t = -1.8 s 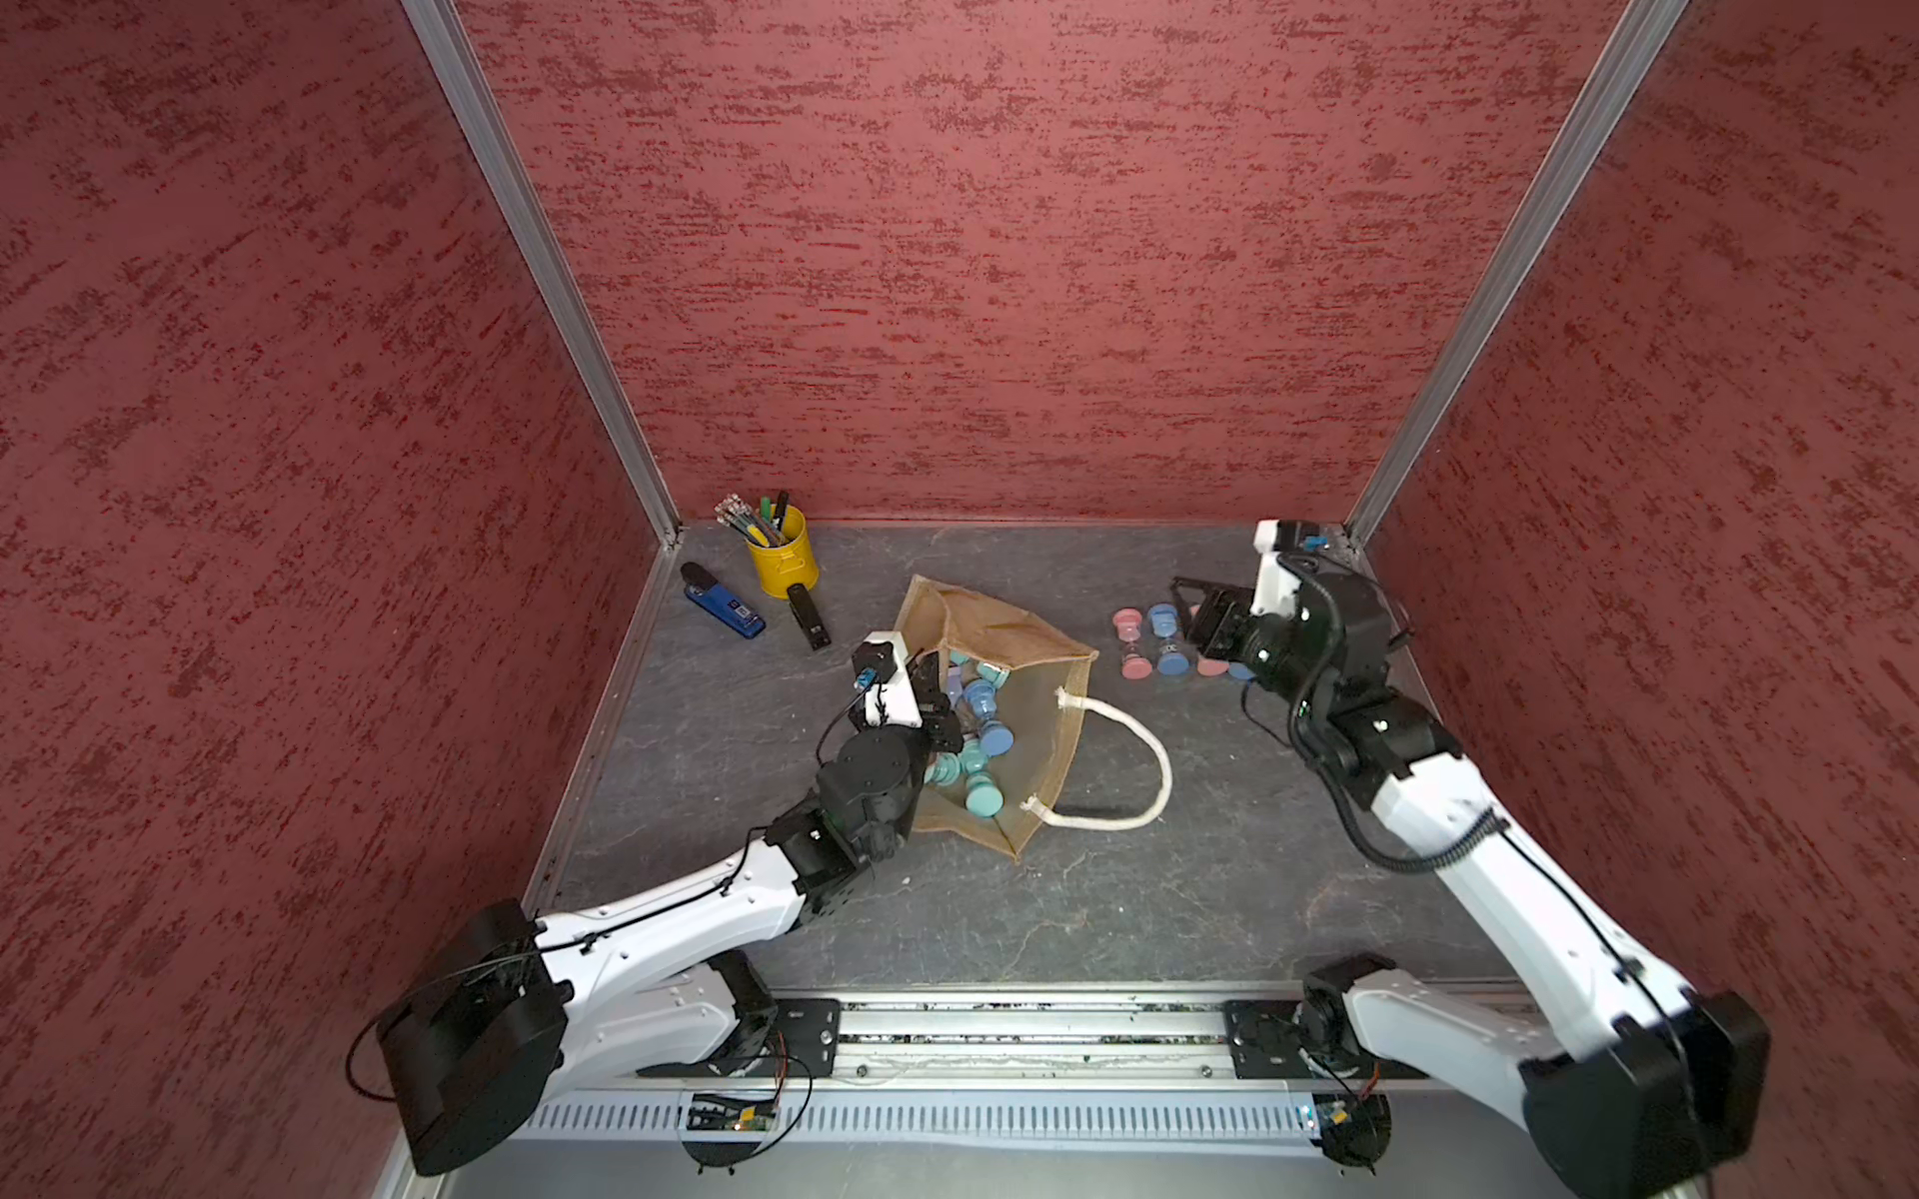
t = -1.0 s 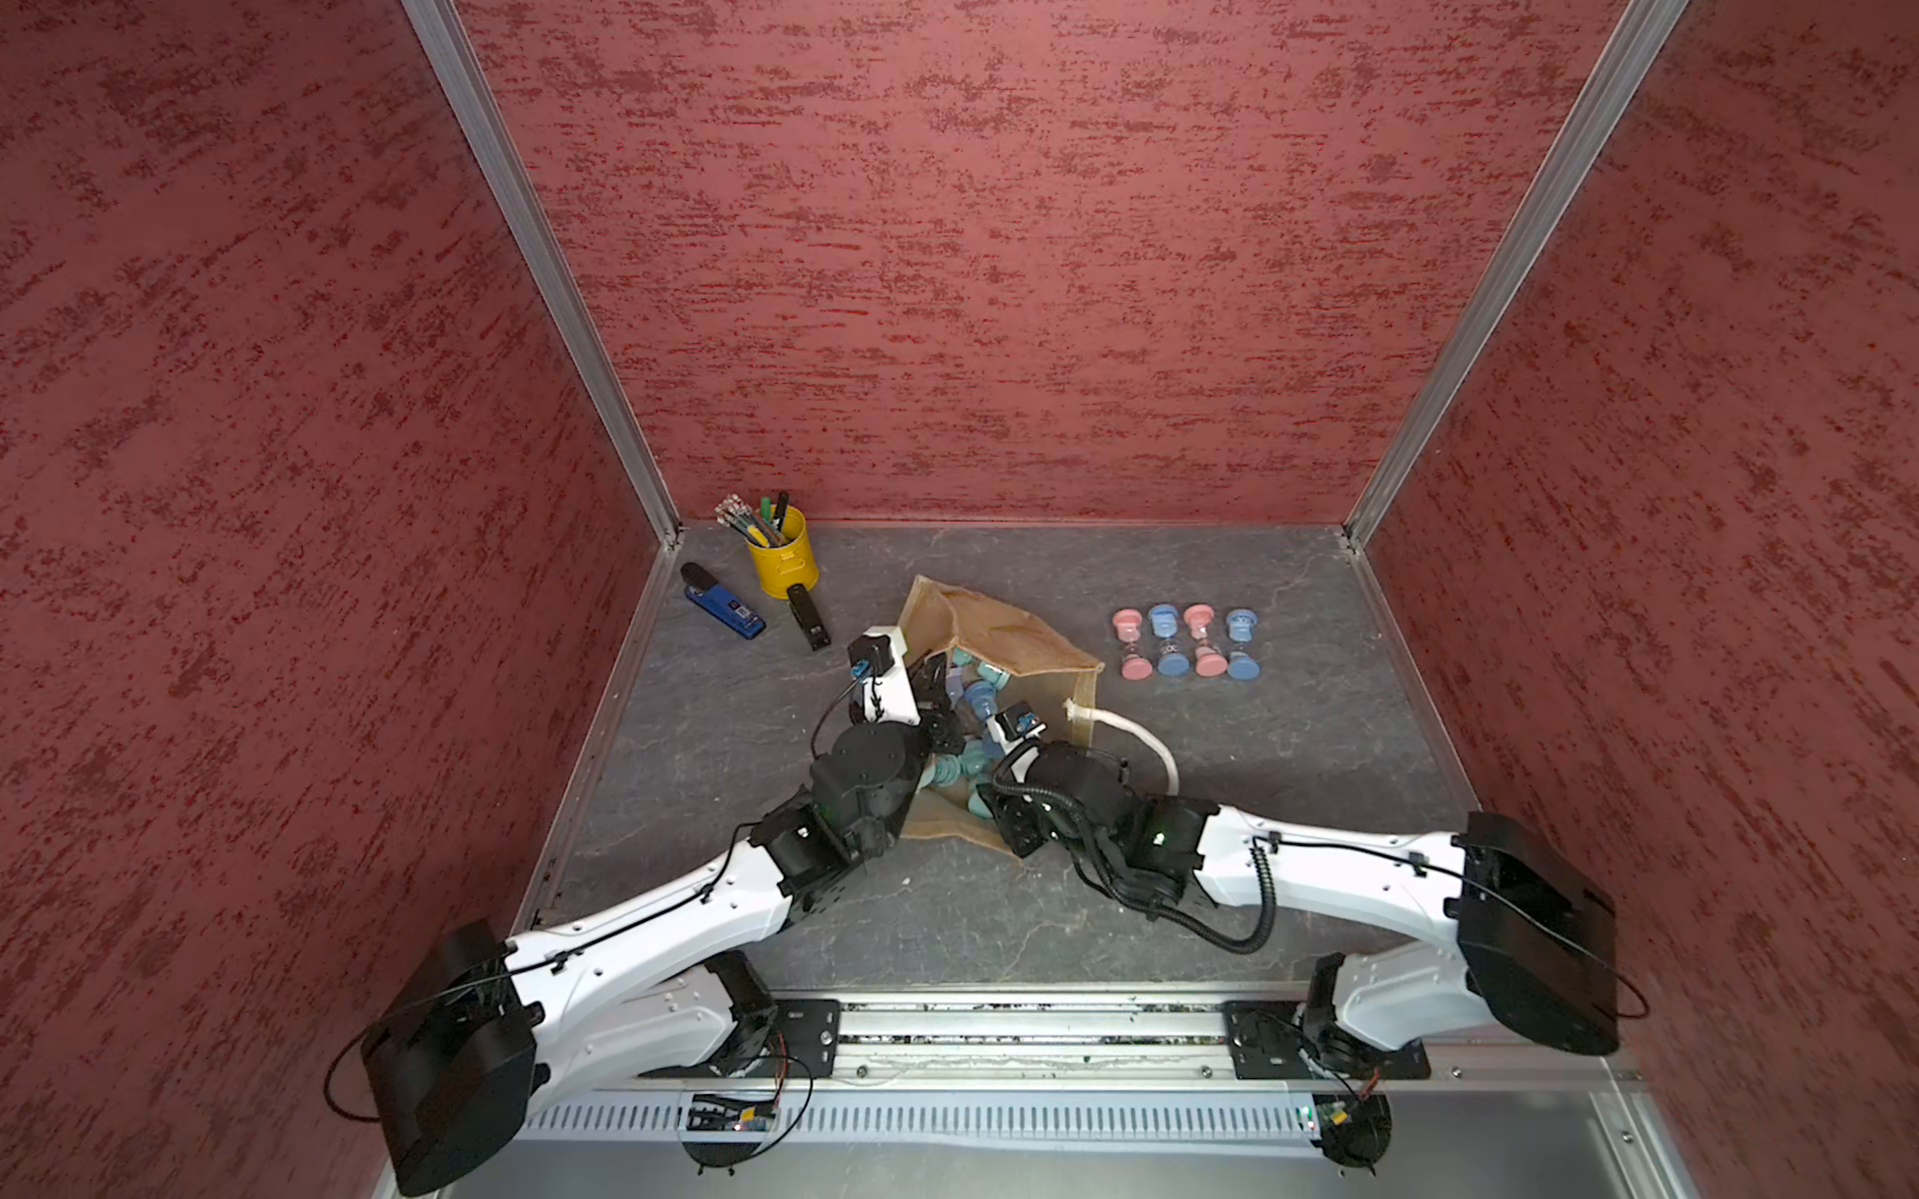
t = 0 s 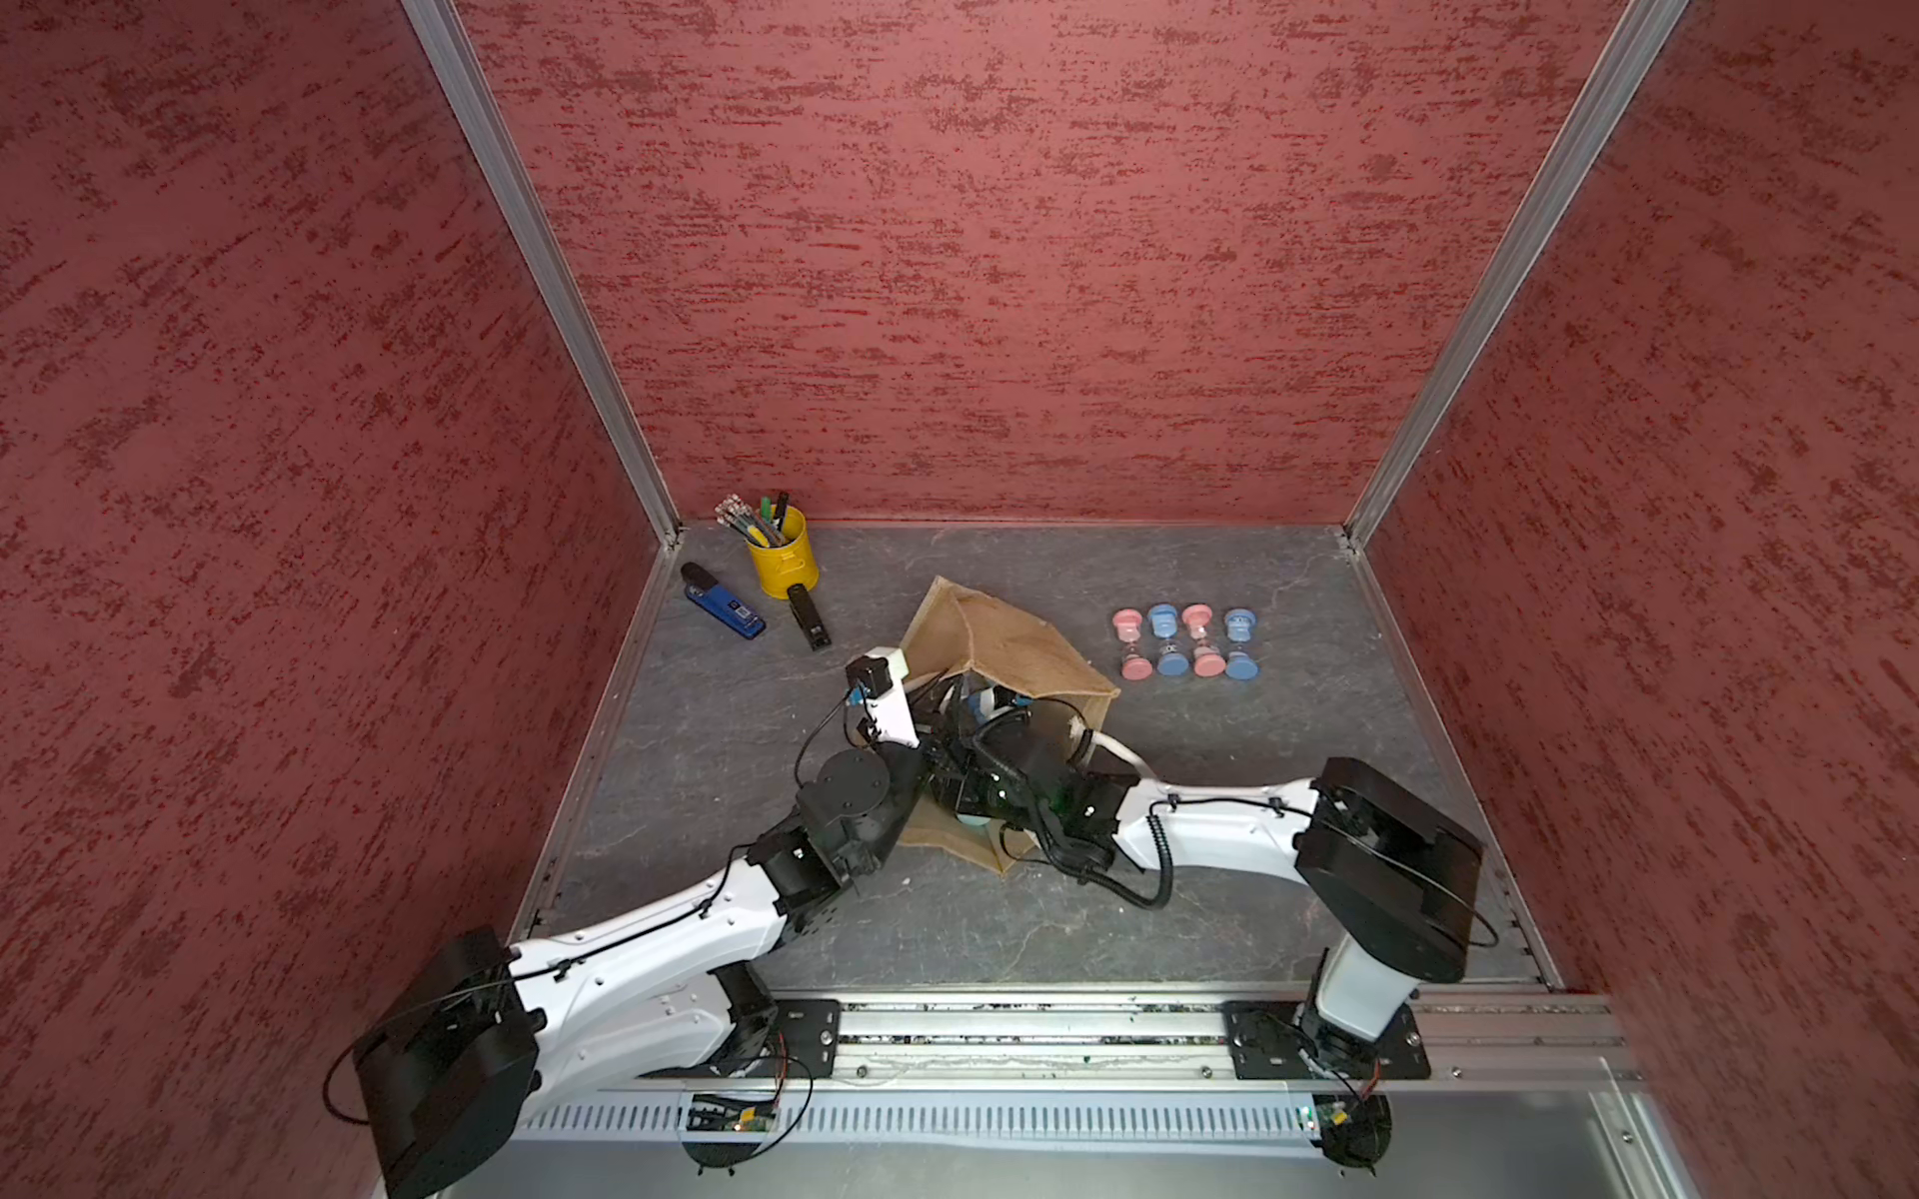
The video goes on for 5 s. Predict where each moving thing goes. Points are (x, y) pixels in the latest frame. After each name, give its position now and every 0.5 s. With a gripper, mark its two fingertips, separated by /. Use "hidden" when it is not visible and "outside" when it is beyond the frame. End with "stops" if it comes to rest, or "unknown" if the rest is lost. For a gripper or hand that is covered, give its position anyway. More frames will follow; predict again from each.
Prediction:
brown tote bag: (1002, 719) (996, 714) (991, 709) (986, 704) (981, 704) (978, 704) (978, 704) (973, 695) (964, 690) stops
teal hourglass: hidden hidden hidden hidden hidden hidden hidden (1026, 743) (1069, 868) (1106, 945) (1112, 956)
teal hourglass: (971, 797) hidden hidden hidden hidden (950, 776) (948, 774) (957, 764) (952, 759) stops
robot's left gripper: (953, 674)/(958, 674) (939, 669)/(945, 669) (948, 671)/(953, 672) (959, 675)/(965, 676) (956, 678)/(961, 679) (965, 682)/(970, 682) (957, 676)/(962, 677) (941, 645)/(947, 644) (904, 630)/(910, 629) stops
robot's right gripper: (925, 768)/(960, 773) (935, 780)/(969, 783) (966, 803)/(1005, 804) (945, 789)/(975, 792) (975, 779)/(988, 778) (967, 759)/(1002, 760) (959, 763)/(979, 762) (996, 765)/(1012, 759) (1181, 637)/(1186, 639) (1137, 727)/(1159, 736) (1118, 883)/(1153, 894)

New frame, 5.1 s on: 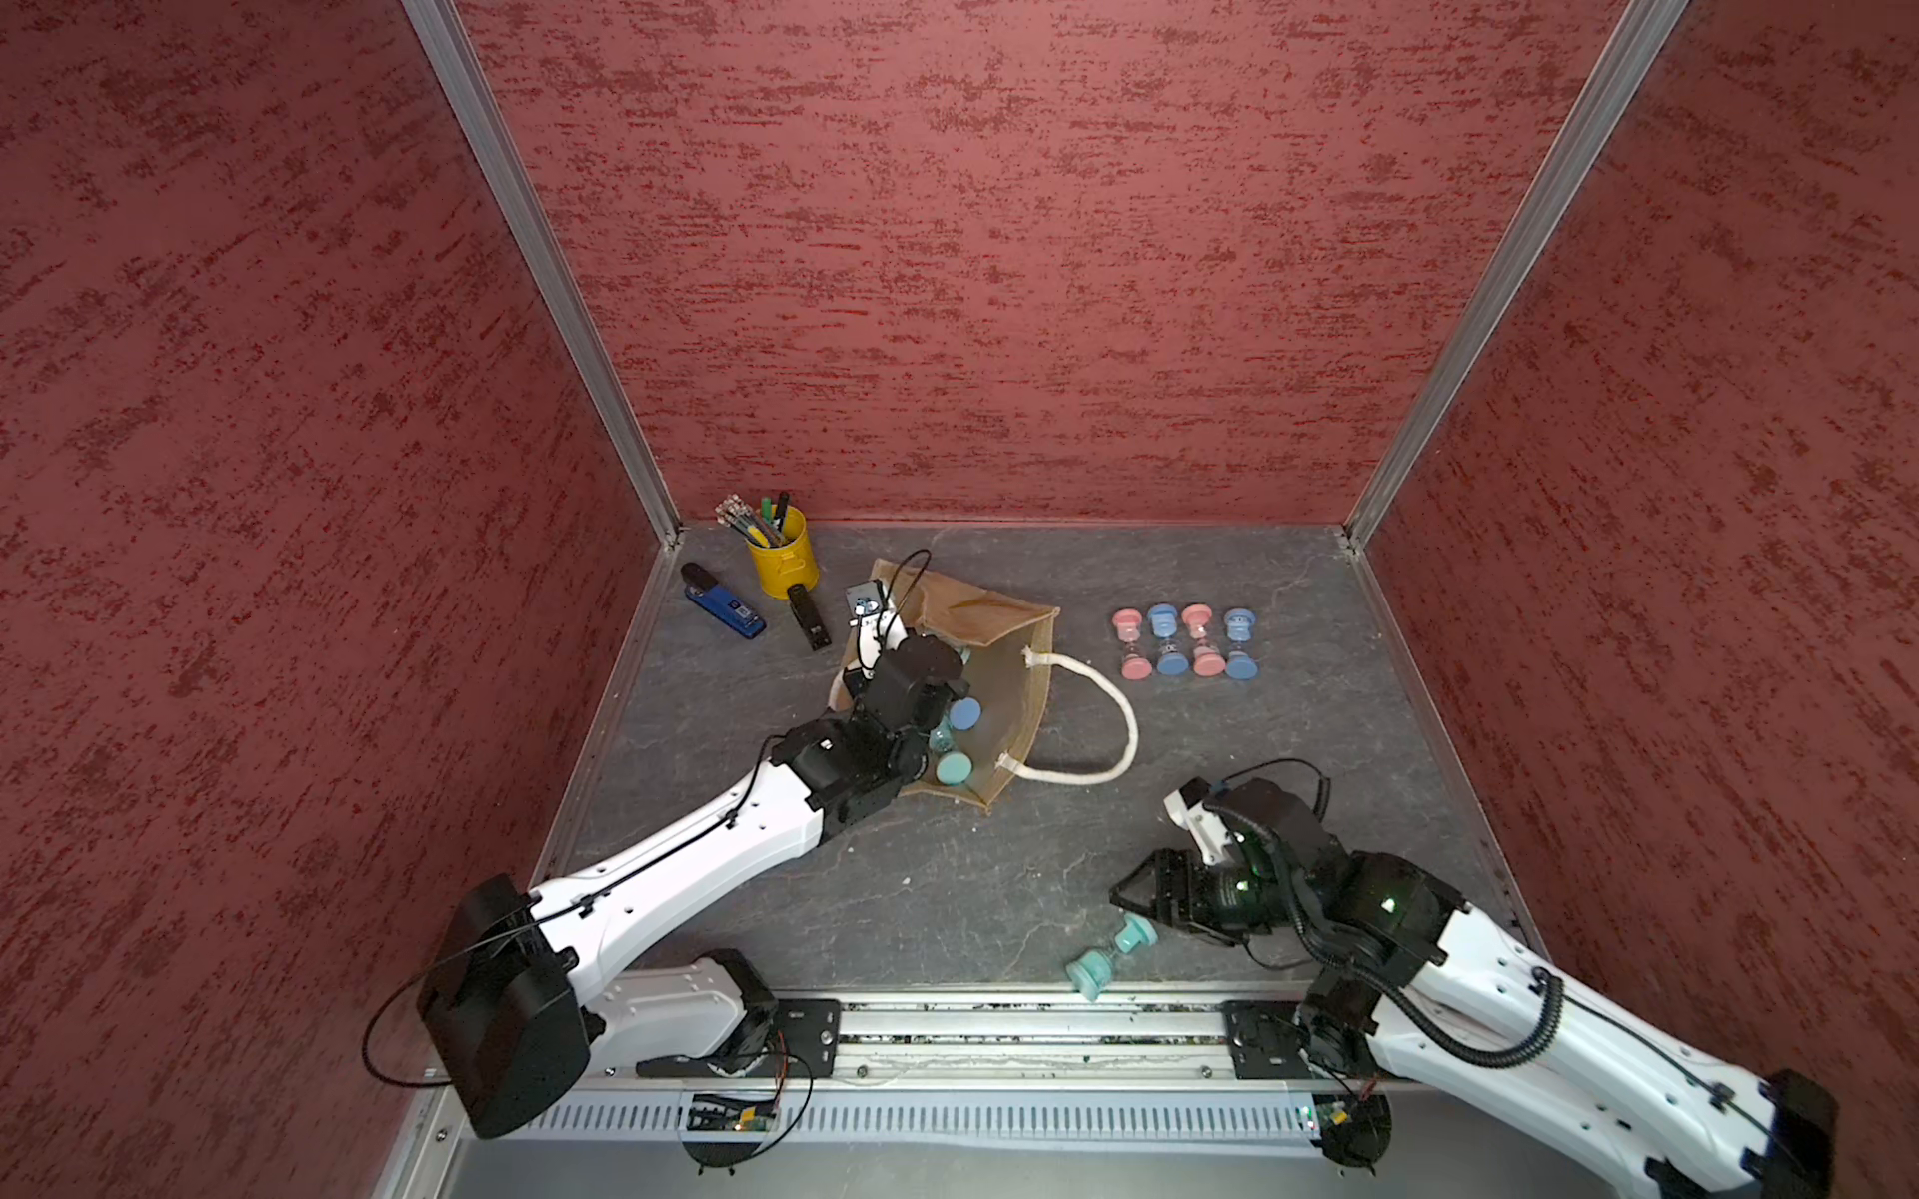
brown tote bag: (956, 683) (956, 683) (952, 688) (942, 697) (927, 704) (922, 706) (923, 705) (926, 704) (926, 709) (936, 718) (941, 722)
teal hourglass: (1112, 956) (1109, 956) (1105, 929) (1121, 857) hidden hidden (1100, 653) stops
blue hourglass: (954, 695) (954, 695) (947, 701) (941, 712) (924, 719) (917, 720) (917, 717) (917, 716) (922, 719) hidden hidden
teal hourglass: (945, 749) (945, 749) (937, 757) (929, 766) (912, 773) (906, 775) (906, 774) (908, 773) (916, 776) (929, 788) (935, 789)
robot's left gripper: (904, 634)/(909, 633) (905, 636)/(911, 634) (895, 638)/(901, 637) (868, 643)/(874, 641) (844, 654)/(850, 652) (846, 657)/(851, 655) (861, 657)/(866, 655) (871, 659)/(877, 657) (883, 654)/(888, 652) (917, 663)/(923, 662) (934, 668)/(939, 668)
robot's right gripper: (1110, 903)/(1148, 916) (1089, 947)/(1138, 966) (1088, 924)/(1120, 939) (1108, 823)/(1133, 831) (1072, 700)/(1095, 700) (1078, 660)/(1100, 657) (1079, 636)/(1115, 631) (1082, 623)/(1116, 618) (935, 801)/(960, 782) (921, 744)/(969, 725) (908, 737)/(947, 719)

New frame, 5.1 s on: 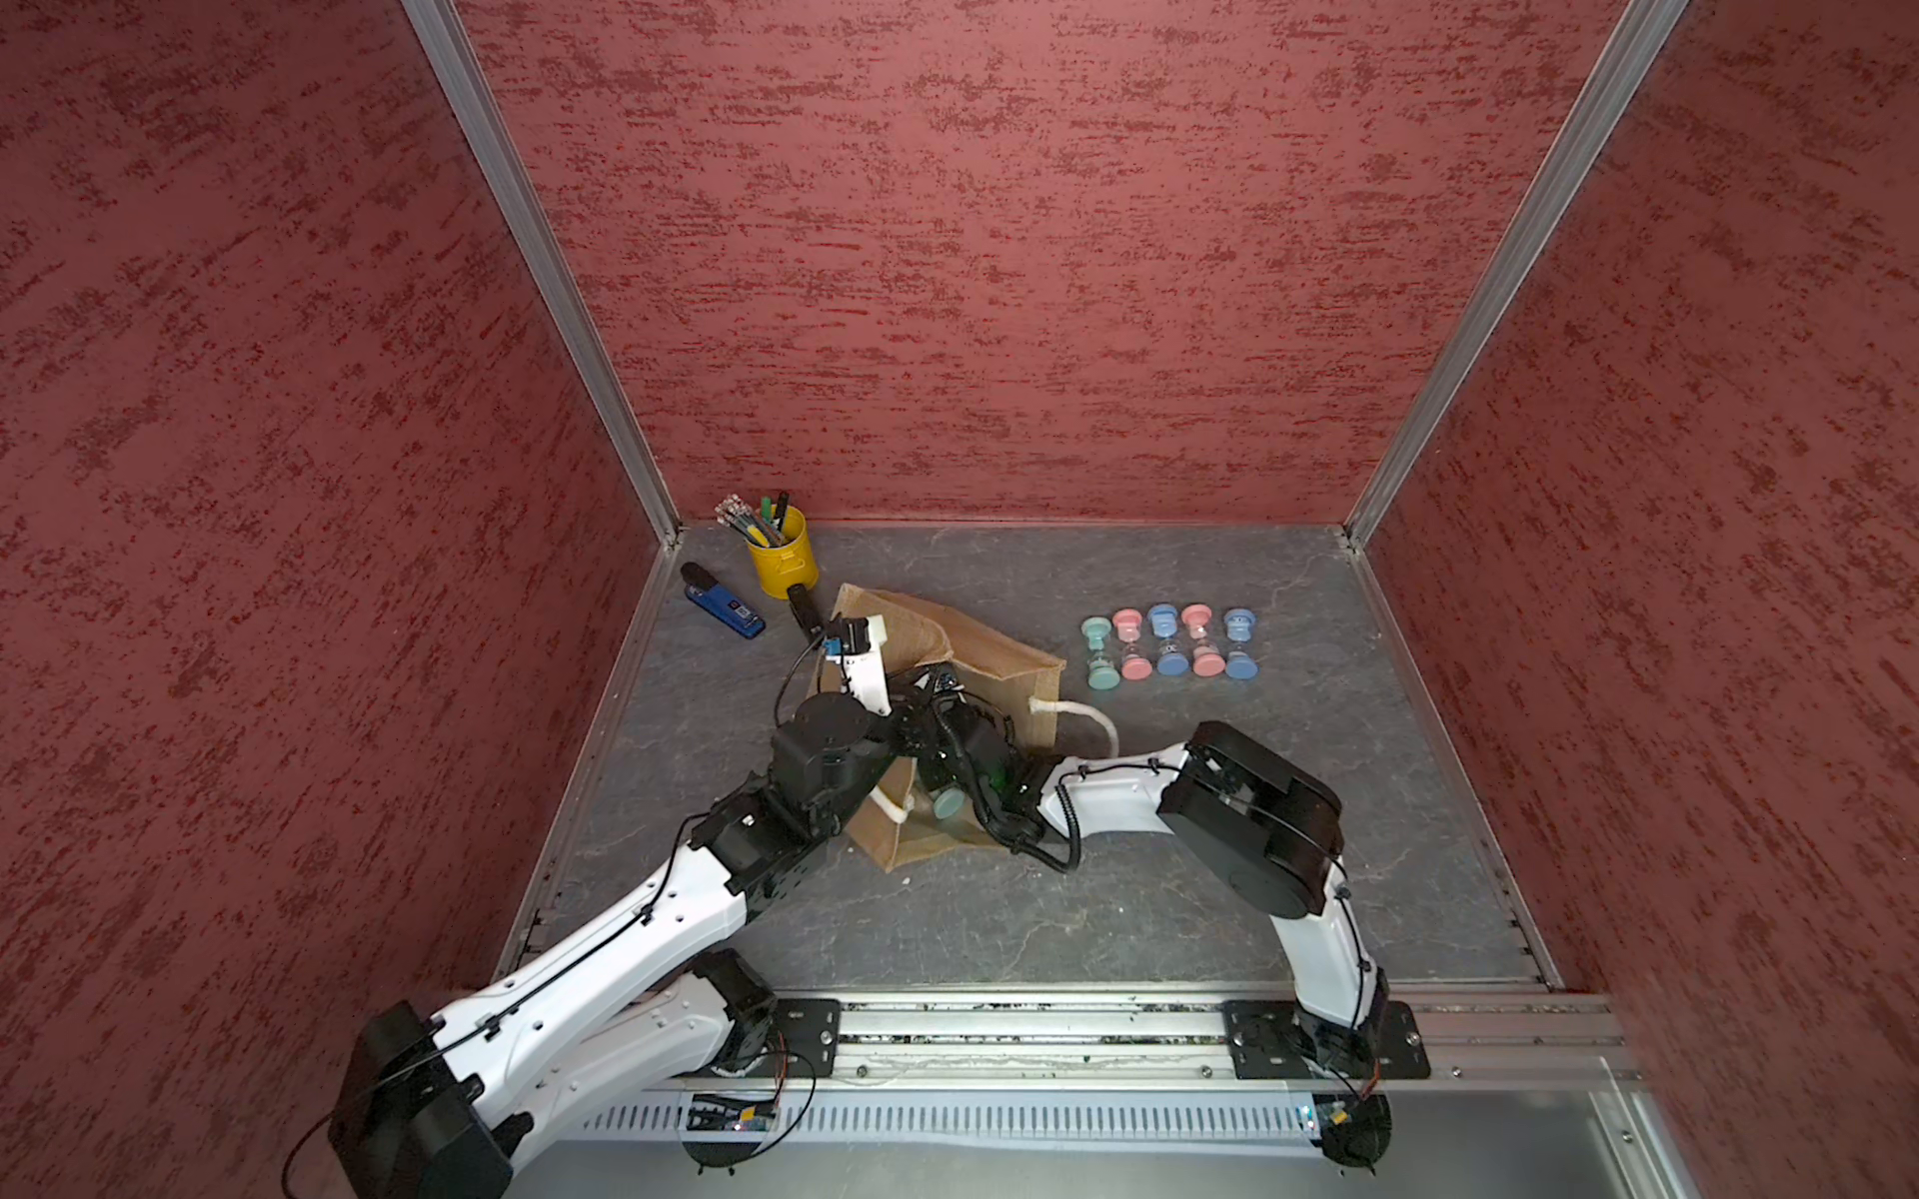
blue hourglass: hidden hidden hidden hidden (1013, 762) (1154, 703) (1295, 644) (1277, 629) (1268, 647) stops
robot's left gripper: (933, 667)/(938, 667) (931, 667)/(936, 667) (935, 664)/(940, 664) (943, 668)/(949, 669) (916, 646)/(921, 645) (894, 645)/(900, 644) (898, 649)/(903, 648) (912, 660)/(917, 658) stops
robot's right gripper: (911, 730)/(944, 716) (933, 744)/(943, 739) (929, 751)/(962, 744) (939, 778)/(965, 771) (949, 766)/(968, 757) (1146, 639)/(1163, 642) (1282, 632)/(1294, 652) (1269, 621)/(1285, 637) (1258, 632)/(1280, 651) (1287, 608)/(1309, 631) (1020, 745)/(1043, 726)

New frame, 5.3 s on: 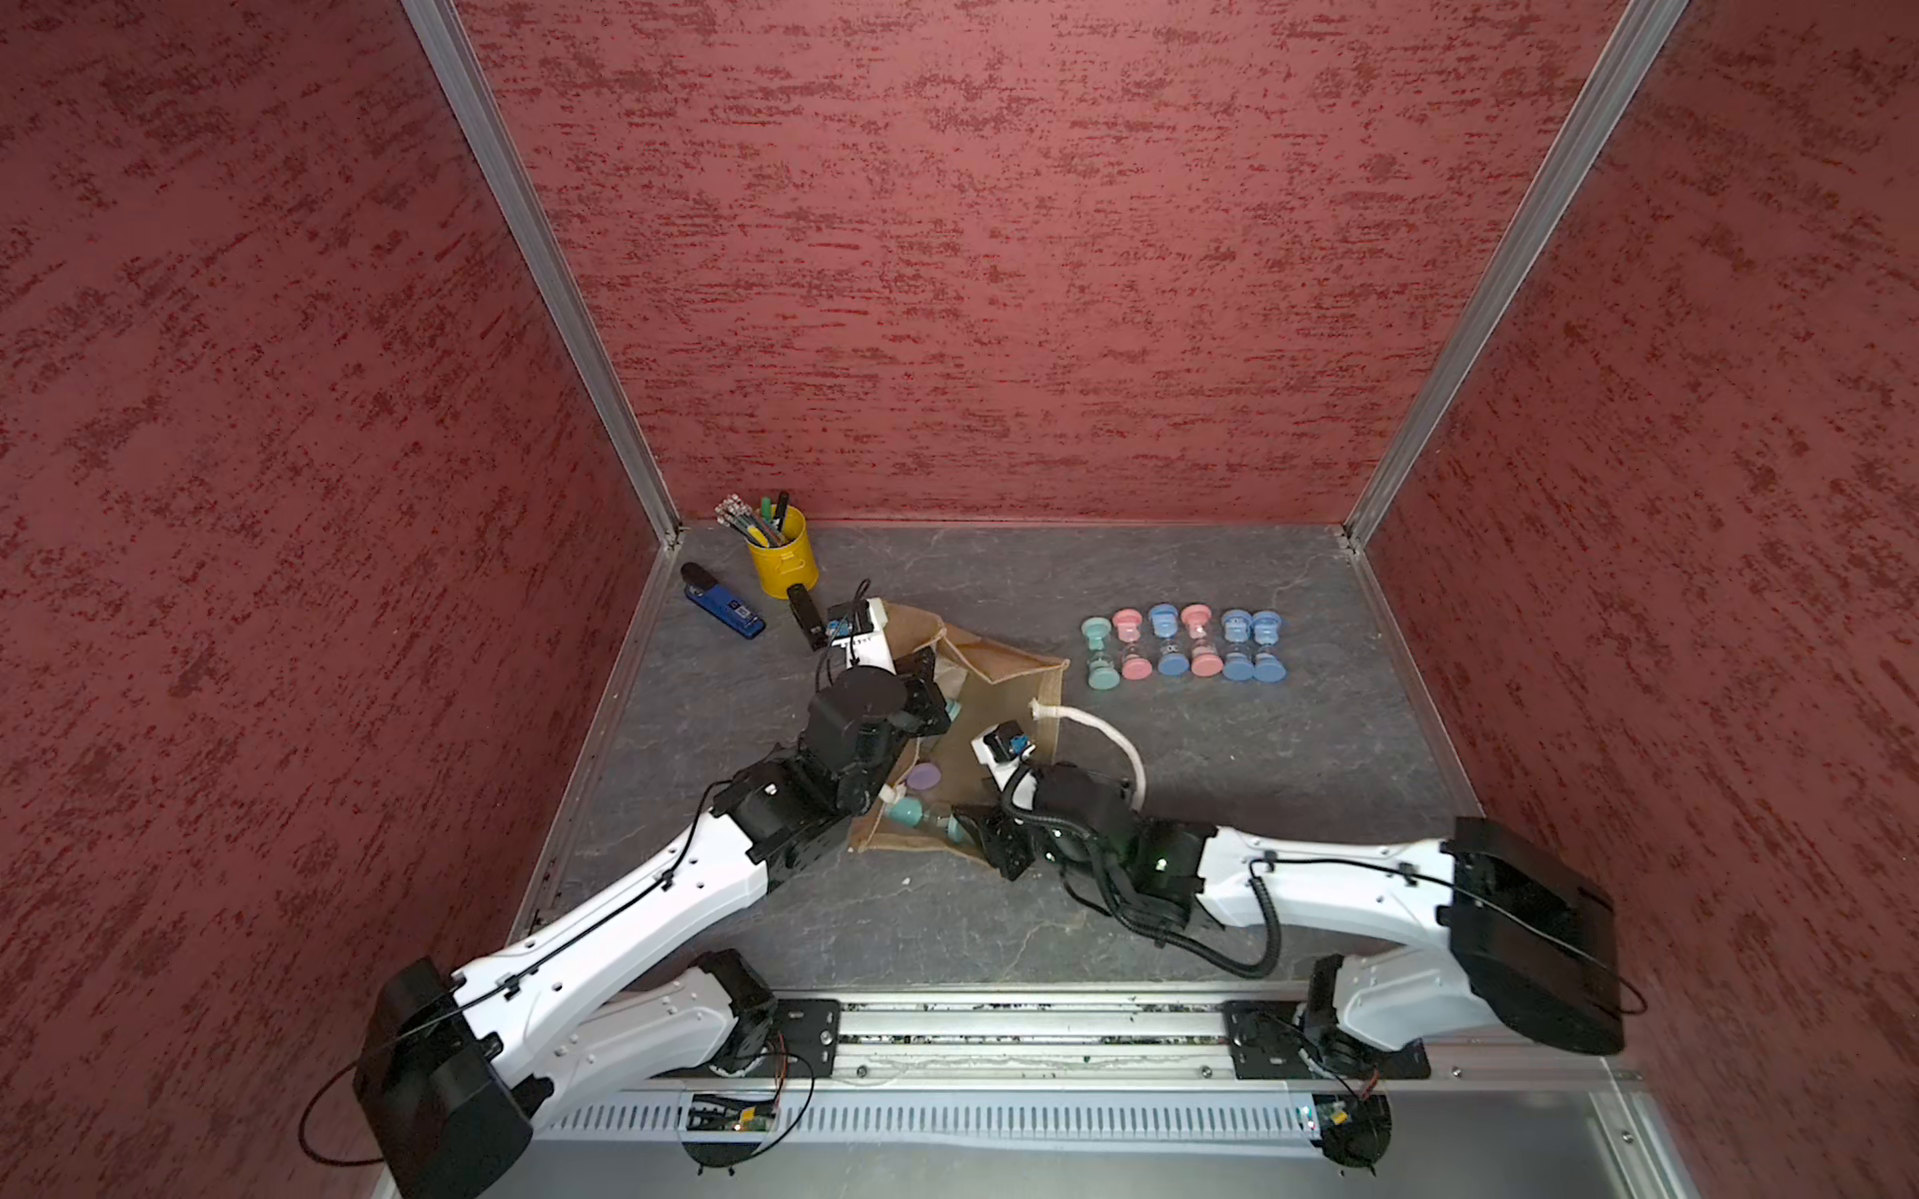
purple hourglass: (915, 758) hidden hidden hidden hidden (1037, 698) (1131, 657) (1134, 622) (1082, 634) stops
robot's left gripper: (926, 655)/(931, 654) (964, 676)/(969, 677) (974, 691)/(979, 692) (972, 688)/(976, 690) (964, 677)/(969, 678) (927, 655)/(933, 655) (906, 652)/(912, 651) (890, 659)/(896, 658) stops
robot's right gripper: (955, 810)/(983, 786) (925, 782)/(972, 763) (926, 764)/(969, 763) (941, 771)/(978, 774) (940, 788)/(961, 785) (961, 767)/(977, 759) (1130, 662)/(1141, 659) (1121, 623)/(1135, 629) (1057, 642)/(1076, 648) (1062, 644)/(1086, 649) (1082, 630)/(1110, 640)

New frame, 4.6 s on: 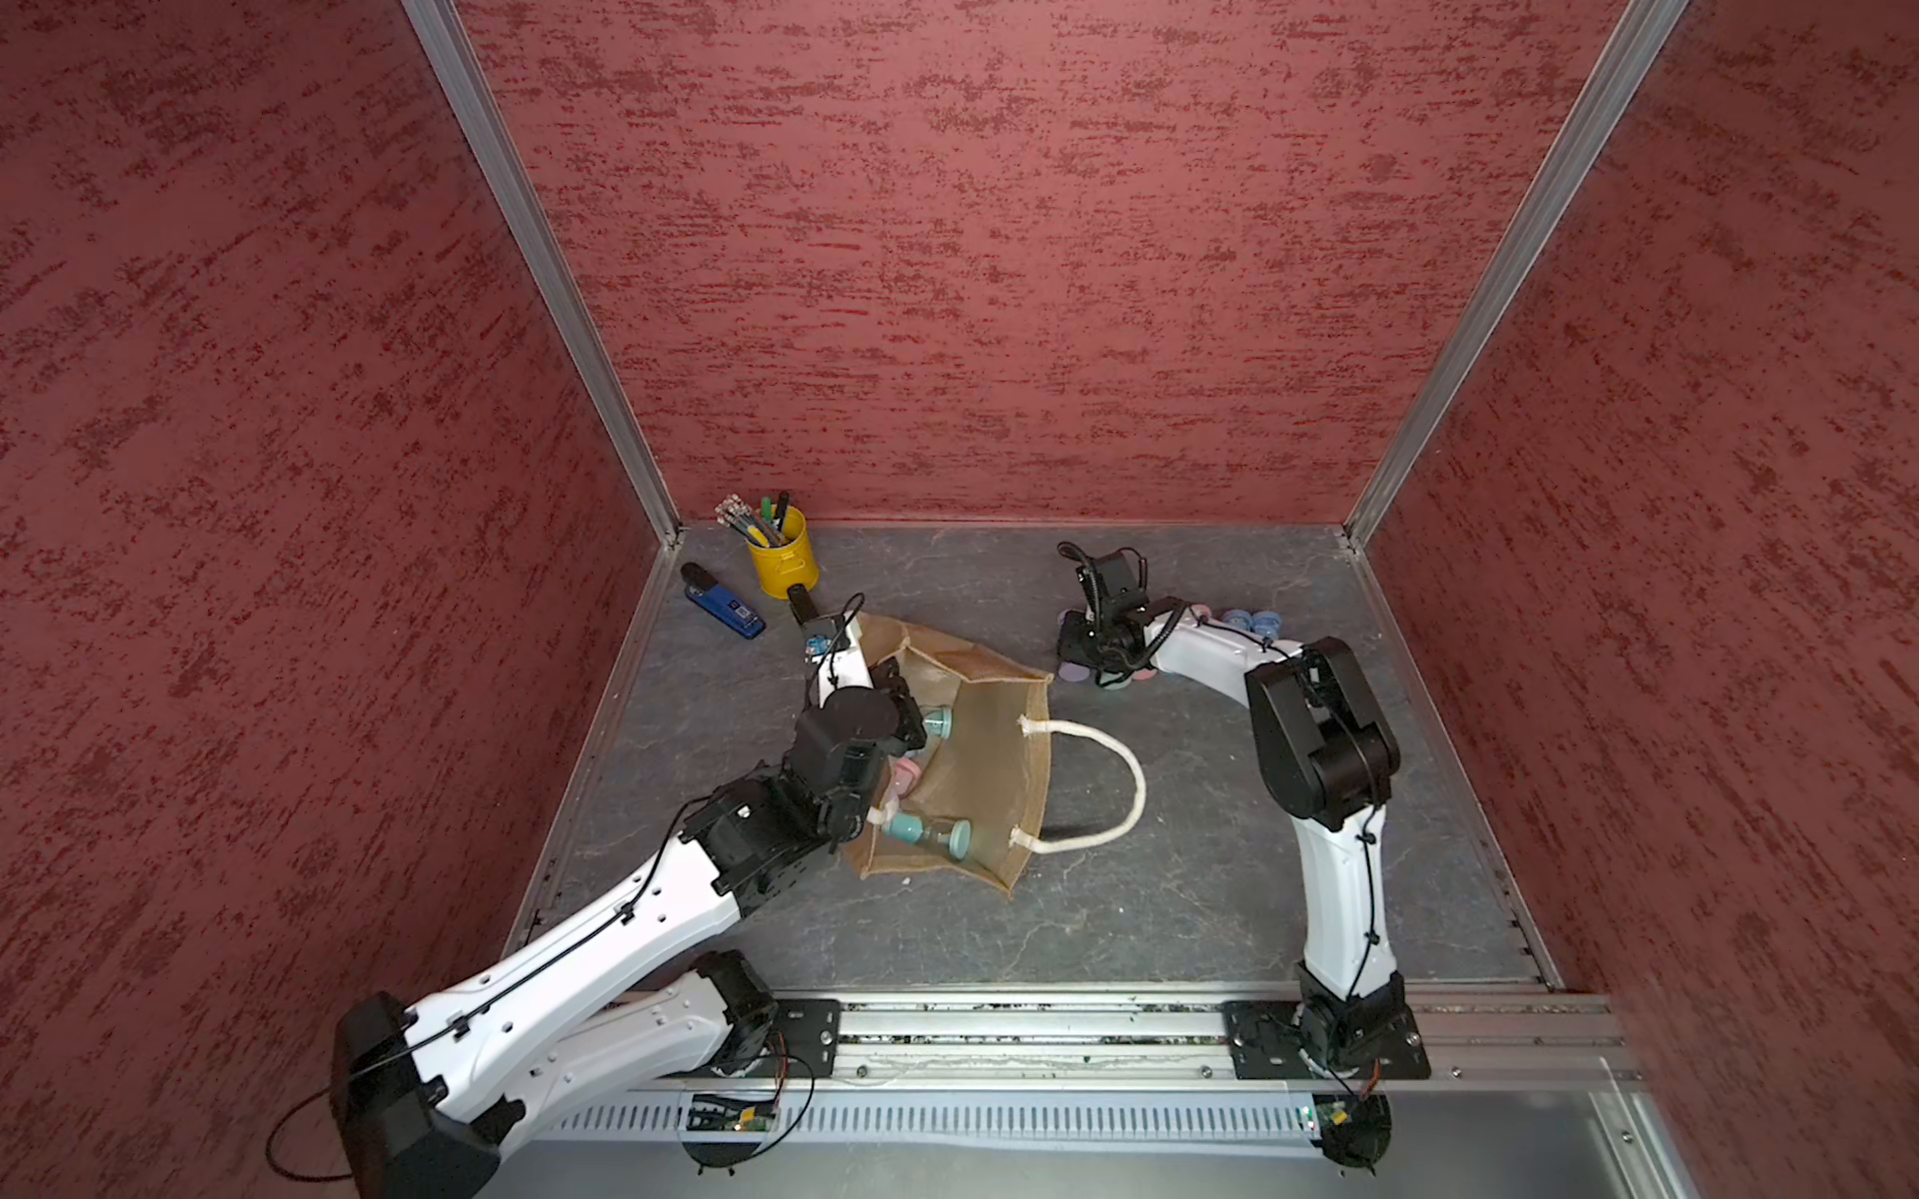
teal hourglass: (930, 833) (930, 833) (930, 833) (936, 844) hidden hidden (945, 830) (953, 797) (1057, 706) (1152, 715) (1137, 767)
robot's left gripper: (887, 665)/(893, 664) (890, 664)/(895, 663) (899, 657)/(904, 656) (946, 676)/(951, 676) (980, 692)/(984, 694) (969, 695)/(974, 697) (944, 690)/(948, 691) (923, 673)/(928, 672) (901, 666)/(906, 665) stops
robot's right gripper: (1061, 643)/(1087, 650) (1096, 620)/(1122, 630) (971, 787)/(990, 765) (928, 855)/(961, 824) (912, 819)/(958, 795) (916, 848)/(953, 824) (925, 845)/(948, 829) (929, 799)/(952, 789) (1007, 723)/(1025, 716) (1157, 679)/(1178, 690) (1102, 770)/(1126, 779)

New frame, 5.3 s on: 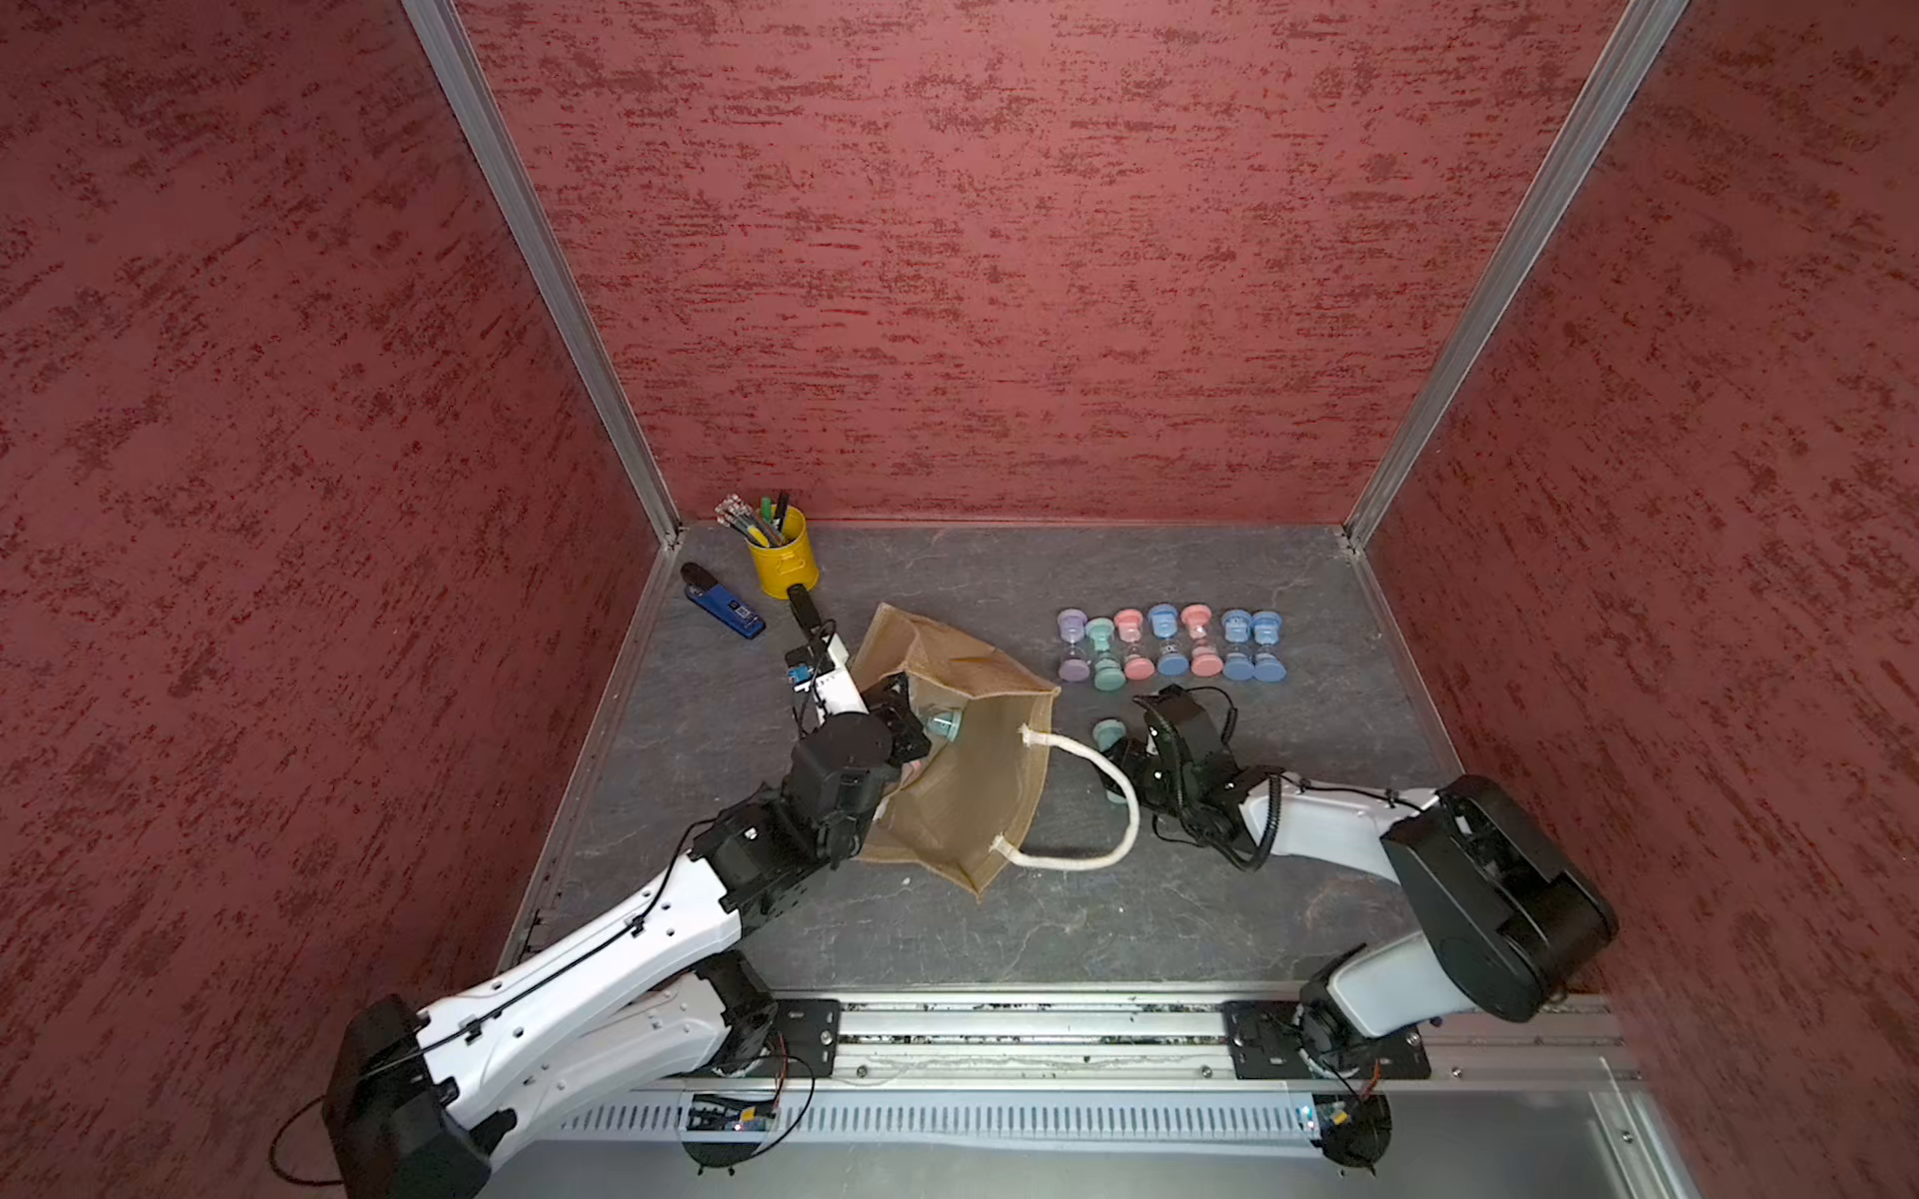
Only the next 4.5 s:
robot's left gripper: (897, 679)/(902, 677) (894, 682)/(898, 681) (896, 679)/(901, 678) (898, 670)/(903, 669) (944, 683)/(949, 683) (947, 710)/(952, 711) (945, 710)/(949, 711) (945, 709)/(949, 710) (936, 697)/(940, 698) (903, 669)/(909, 668)
robot's right gripper: (1097, 761)/(1120, 772) (1107, 757)/(1141, 774) (1096, 696)/(1117, 694) (918, 842)/(943, 817) (938, 813)/(977, 798) (911, 794)/(943, 802) (872, 769)/(907, 787) (864, 783)/(884, 795) (876, 790)/(895, 792) (932, 799)/(951, 788)

